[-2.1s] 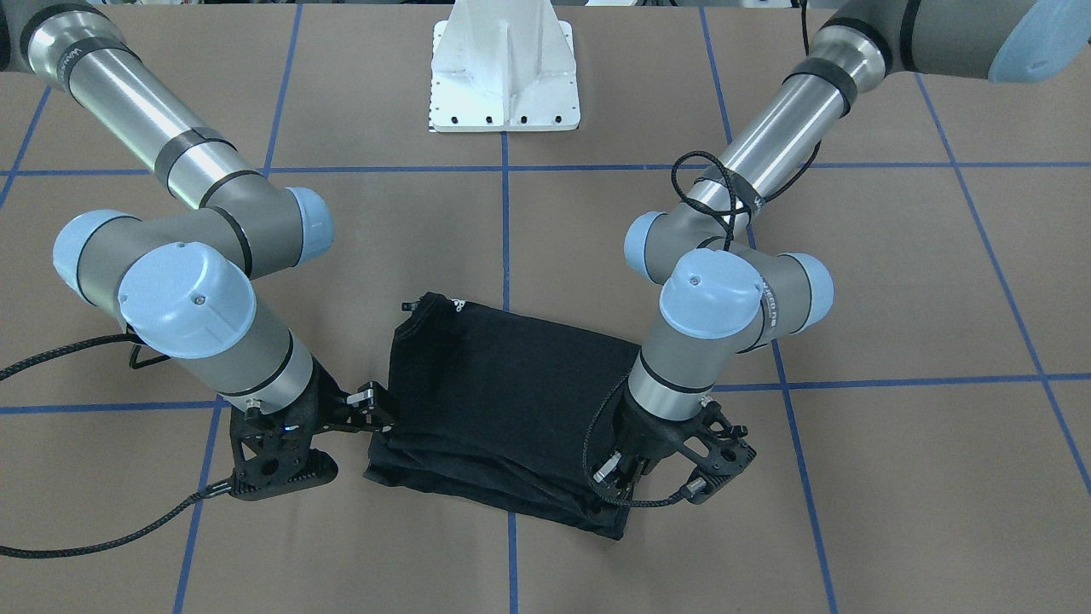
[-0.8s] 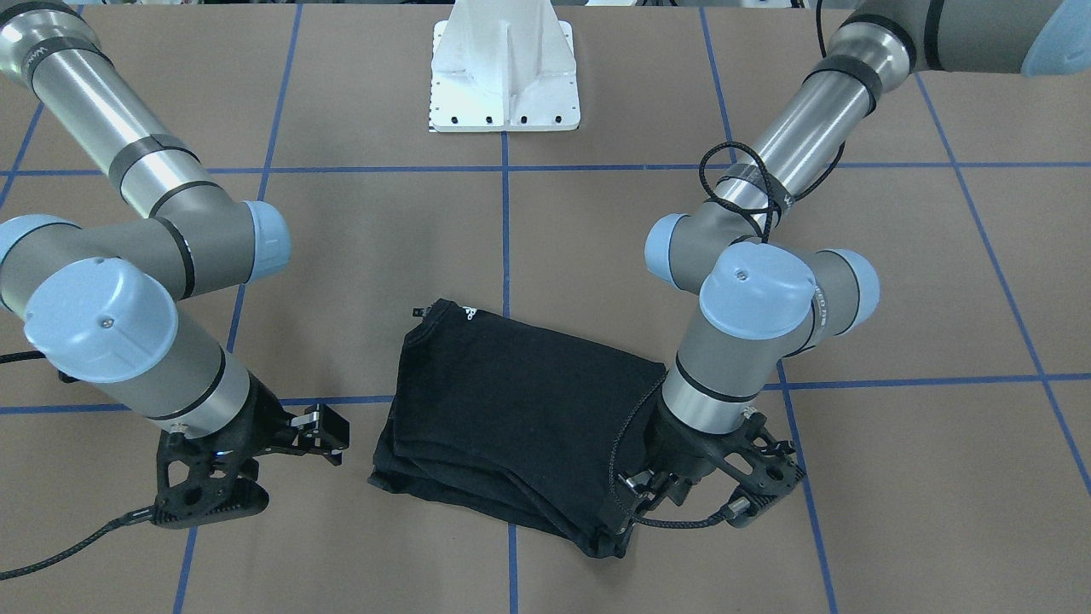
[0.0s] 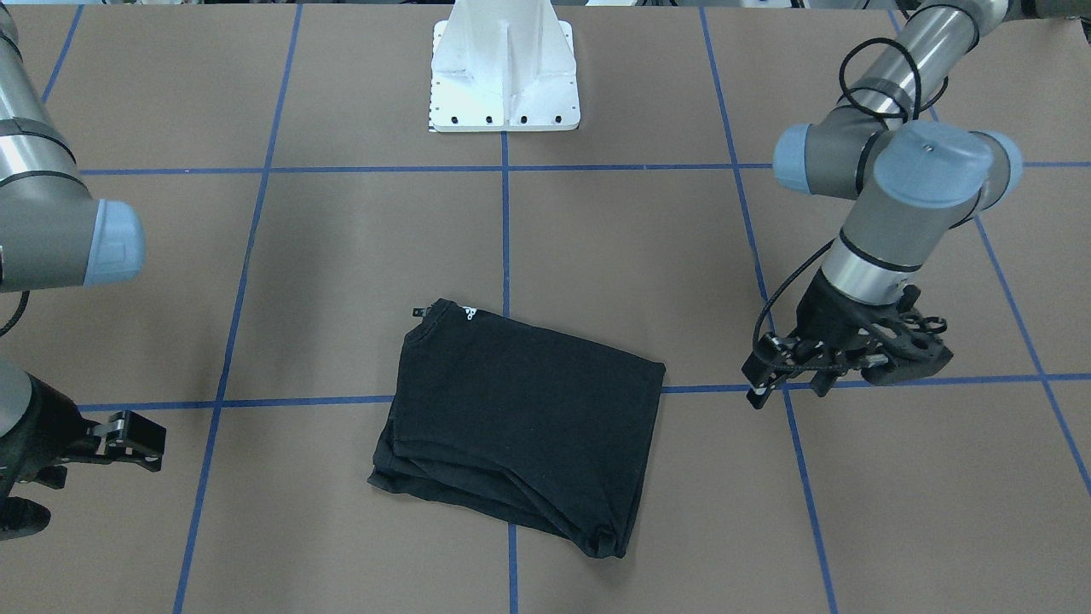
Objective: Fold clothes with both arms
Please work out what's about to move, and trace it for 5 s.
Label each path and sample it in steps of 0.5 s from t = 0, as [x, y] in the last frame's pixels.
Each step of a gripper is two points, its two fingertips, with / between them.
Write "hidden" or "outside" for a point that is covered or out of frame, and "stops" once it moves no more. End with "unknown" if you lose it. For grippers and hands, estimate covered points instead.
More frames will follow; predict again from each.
robot's left gripper: [809, 397]/[751, 408] [936, 333]/[872, 332] [1074, 292]/[1002, 281] outside/[1078, 264] outside/[1089, 264] outside outside outside outside outside outside
robot's right gripper: [160, 464]/[72, 481] [9, 423]/outside outside outside outside outside outside outside outside stops

